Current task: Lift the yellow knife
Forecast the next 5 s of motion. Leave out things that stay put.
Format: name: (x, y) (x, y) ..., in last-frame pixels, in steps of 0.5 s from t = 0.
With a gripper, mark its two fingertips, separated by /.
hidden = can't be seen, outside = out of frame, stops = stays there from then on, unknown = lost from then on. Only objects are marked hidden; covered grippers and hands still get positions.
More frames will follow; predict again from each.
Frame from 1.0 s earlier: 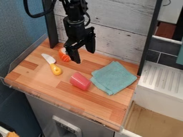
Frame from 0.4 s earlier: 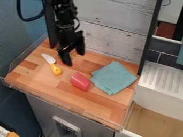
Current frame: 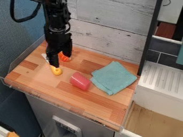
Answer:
toy knife with yellow handle: (52, 64) (52, 64) (52, 65) (51, 65) (51, 65) (52, 61) (63, 51) (75, 55) (81, 75) (95, 88) (106, 97)
black robot gripper: (56, 67)/(68, 57) (53, 71)/(64, 63) (53, 73)/(64, 66) (52, 74)/(62, 68) (52, 75)/(60, 71) (53, 72)/(61, 68) (66, 63)/(74, 58) (79, 69)/(88, 62) (88, 90)/(97, 82) (102, 103)/(110, 96) (113, 112)/(121, 105)

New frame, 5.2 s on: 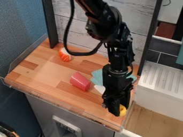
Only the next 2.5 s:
toy knife with yellow handle: (110, 100) (107, 97) (96, 91) (83, 86) (66, 83) (54, 78)
pink plastic cup: (80, 81) (80, 81) (70, 80) (57, 80) (43, 81) (35, 80)
black robot gripper: (117, 116)/(125, 108) (113, 110)/(121, 103) (103, 103)/(110, 97) (90, 97)/(96, 91) (74, 92)/(80, 86) (62, 87)/(68, 81)

